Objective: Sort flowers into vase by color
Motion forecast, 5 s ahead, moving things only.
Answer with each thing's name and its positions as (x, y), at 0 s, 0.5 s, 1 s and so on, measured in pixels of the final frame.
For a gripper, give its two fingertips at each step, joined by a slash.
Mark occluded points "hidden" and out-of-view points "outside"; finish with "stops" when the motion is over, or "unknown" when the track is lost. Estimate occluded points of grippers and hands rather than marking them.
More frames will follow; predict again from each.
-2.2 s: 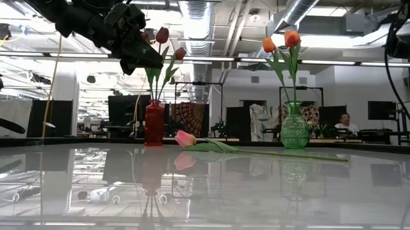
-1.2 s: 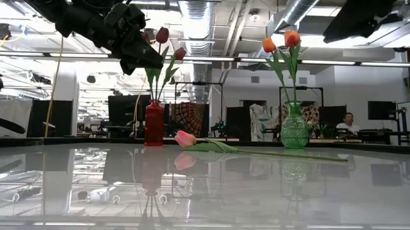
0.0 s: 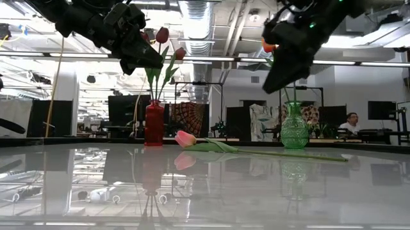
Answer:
pink tulip: (247, 149) (247, 149) (247, 149) (247, 149) (252, 120) (257, 90) hidden hidden hidden hidden hidden
robot's right gripper: (264, 89)/(267, 92) (243, 121)/(248, 122) (222, 134)/(227, 135) (224, 151)/(229, 151) (226, 151)/(227, 151) (232, 108)/(232, 109) (265, 33)/(265, 34) outside outside outside outside

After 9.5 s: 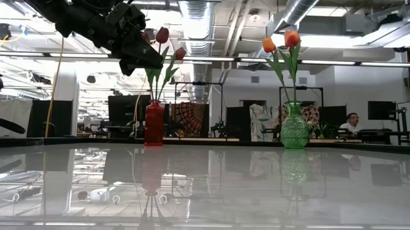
robot's left gripper: (162, 66)/(162, 61) (162, 66)/(162, 61) (162, 66)/(162, 61) (162, 66)/(162, 61) (162, 66)/(162, 61) (162, 66)/(162, 61) (162, 66)/(162, 61) (168, 55)/(168, 49) (175, 35)/(174, 30) (177, 18)/(177, 16) (151, 24)/(151, 24)

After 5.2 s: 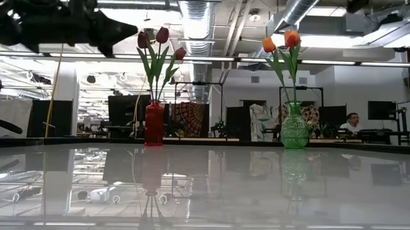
robot's left gripper: (139, 29)/(139, 29) (124, 38)/(124, 38) (117, 46)/(117, 46) (117, 55)/(117, 55) (110, 69)/(110, 69) (111, 75)/(111, 75) (111, 77)/(111, 77) (110, 71)/(110, 71) stops
robot's right gripper: outside (348, 0)/(348, 1) (337, 26)/(337, 26) (329, 40)/(328, 41) (328, 51)/(327, 51) (328, 54)/(327, 55) stops

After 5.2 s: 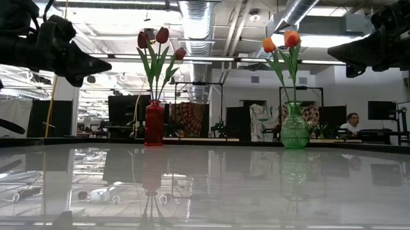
robot's left gripper: (110, 69)/(110, 69) (112, 64)/(112, 64) (112, 64)/(112, 64) (112, 64)/(112, 64) (112, 64)/(112, 64) (112, 64)/(112, 64) (104, 55)/(104, 55) (100, 52)/(100, 52) (106, 58)/(106, 58) stops

